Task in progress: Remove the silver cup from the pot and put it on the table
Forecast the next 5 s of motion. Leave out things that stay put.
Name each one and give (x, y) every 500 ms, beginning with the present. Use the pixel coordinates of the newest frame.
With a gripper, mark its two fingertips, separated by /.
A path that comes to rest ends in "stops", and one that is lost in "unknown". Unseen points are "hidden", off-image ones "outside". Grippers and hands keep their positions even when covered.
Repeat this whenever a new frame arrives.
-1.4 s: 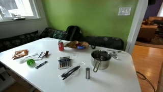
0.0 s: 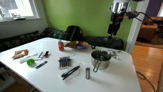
silver measuring cup: (101, 58) (101, 58) (101, 58) (101, 58) hidden hidden hidden (100, 59) (100, 56) (101, 48) (106, 42)
robot gripper: (109, 39)/(115, 36) (107, 44)/(111, 41) (105, 50)/(107, 46) (102, 55)/(104, 52) (100, 59)/(101, 56) (98, 62)/(100, 60) (97, 62)/(98, 59) (96, 61)/(97, 59) (97, 57)/(98, 56) (98, 47)/(100, 46) (103, 40)/(104, 39)

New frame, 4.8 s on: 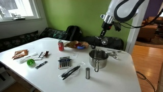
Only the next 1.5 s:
silver measuring cup: (103, 40) (109, 43) (107, 45) (103, 50)
robot gripper: (100, 39)/(101, 38) (106, 41)/(107, 40) (104, 43)/(105, 43) (100, 50)/(101, 49)

